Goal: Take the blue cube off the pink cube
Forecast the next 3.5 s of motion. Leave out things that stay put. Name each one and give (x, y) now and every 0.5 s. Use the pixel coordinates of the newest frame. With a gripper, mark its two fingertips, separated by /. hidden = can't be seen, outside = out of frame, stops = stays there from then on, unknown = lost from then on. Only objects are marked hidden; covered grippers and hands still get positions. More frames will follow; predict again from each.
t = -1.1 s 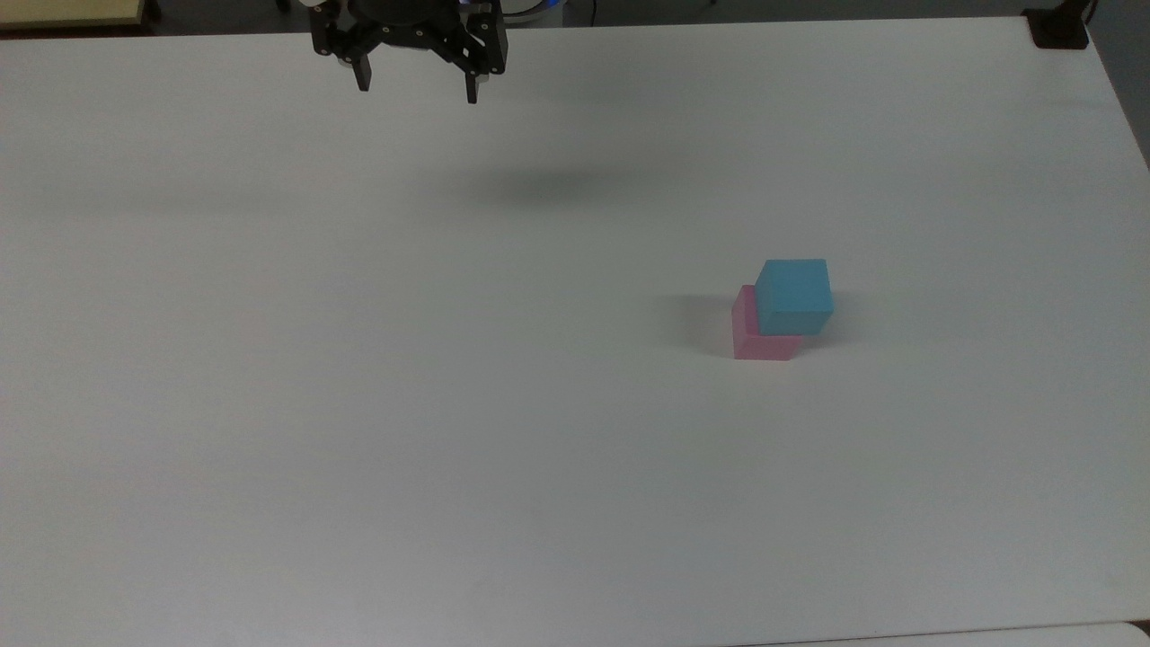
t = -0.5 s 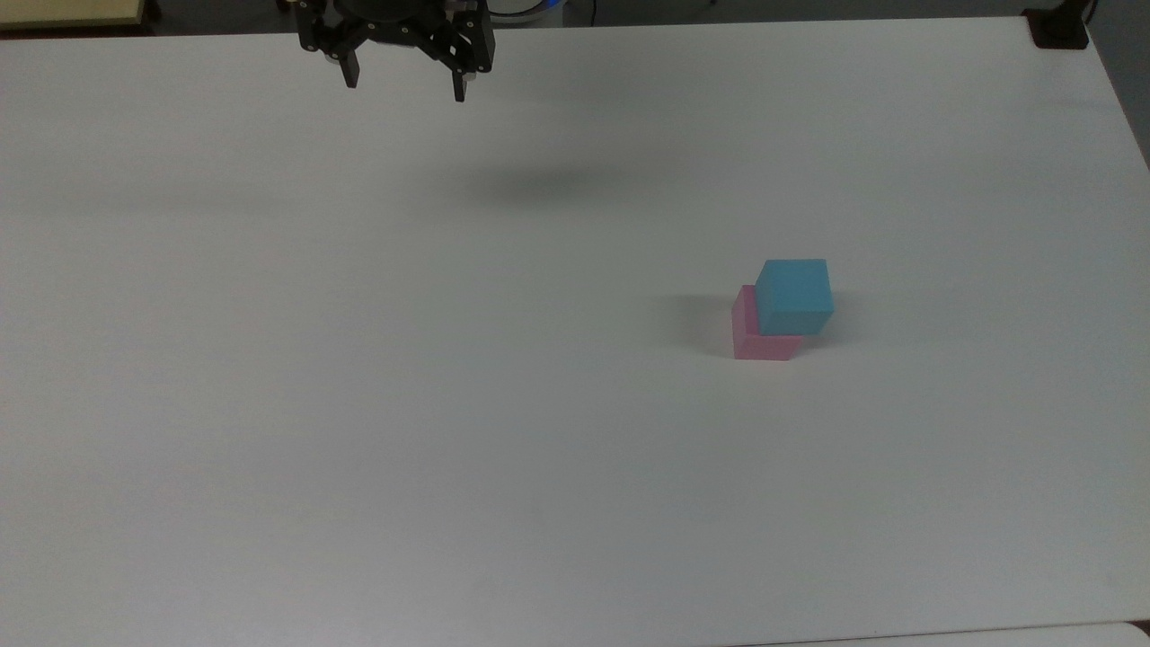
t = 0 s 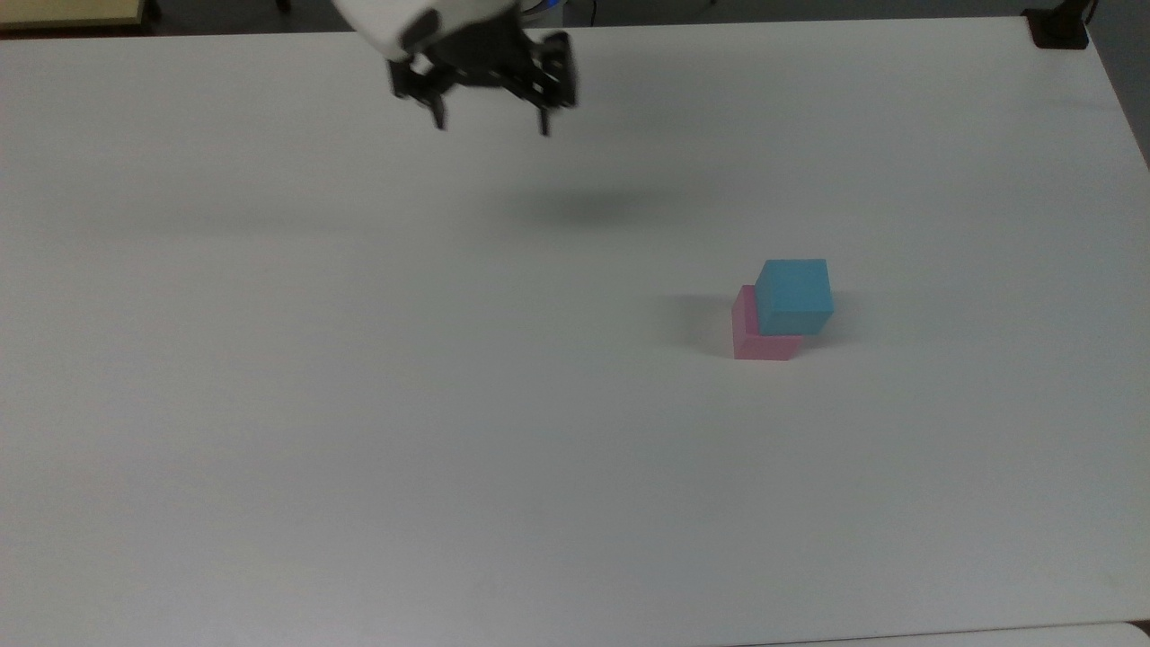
blue cube: (794, 297) (794, 297) (794, 297) (793, 297) (770, 297) (706, 298) (522, 326) (473, 329)
gripper: (450, 122)/(548, 130) (628, 196)/(718, 208) (741, 247)/(826, 251) (752, 273)/(835, 275) (759, 284)/(810, 285) (698, 284)/(753, 285) (482, 314)/(531, 315) (425, 312)/(504, 315)

